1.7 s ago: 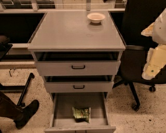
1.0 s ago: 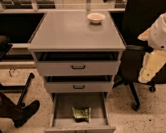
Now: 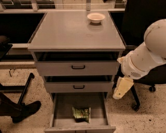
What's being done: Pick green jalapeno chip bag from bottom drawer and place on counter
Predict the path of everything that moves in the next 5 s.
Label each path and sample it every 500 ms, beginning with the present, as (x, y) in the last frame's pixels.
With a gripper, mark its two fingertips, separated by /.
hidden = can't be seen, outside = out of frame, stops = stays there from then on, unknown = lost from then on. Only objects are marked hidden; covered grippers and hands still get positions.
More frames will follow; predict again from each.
robot gripper with yellow fingers: (115, 97)/(117, 60) (109, 102)/(111, 68) (102, 106)/(104, 76) (96, 108)/(99, 81) (95, 108)/(98, 82) (93, 112)/(97, 86) (90, 117)/(93, 93) (87, 121)/(91, 97) (87, 122)/(91, 98) (83, 122)/(86, 101) (80, 125)/(83, 105)

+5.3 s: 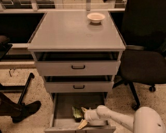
green jalapeno chip bag: (82, 114) (82, 114) (82, 114) (82, 114) (82, 115) (81, 116) (81, 116) (79, 111) (77, 104) (75, 98) (75, 97)
robot gripper with yellow fingers: (79, 128)/(82, 108) (78, 125)/(81, 106) (77, 121)/(81, 103) (78, 122)/(82, 106) (78, 121)/(81, 109) (79, 119)/(81, 111) (78, 119)/(81, 112) (77, 114)/(80, 107) (74, 108)/(77, 100) (73, 102)/(76, 94) (73, 101)/(76, 93)

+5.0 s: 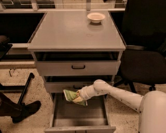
green jalapeno chip bag: (75, 97) (73, 92) (70, 87) (69, 82) (68, 78) (72, 61) (77, 44) (77, 43) (76, 41) (76, 33) (77, 31)
robot gripper with yellow fingers: (73, 101)/(76, 93) (70, 95)/(74, 87) (68, 90)/(71, 82) (67, 86)/(70, 77) (66, 82)/(70, 72) (70, 65)/(73, 55) (74, 48)/(77, 38) (75, 47)/(77, 36) (74, 45)/(76, 34) (75, 36)/(76, 27) (76, 35)/(77, 26)

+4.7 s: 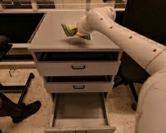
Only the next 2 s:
robot gripper with yellow fingers: (75, 35)/(77, 26) (76, 35)/(78, 26) (76, 36)/(78, 23) (75, 38)/(78, 18) (74, 41)/(79, 14)

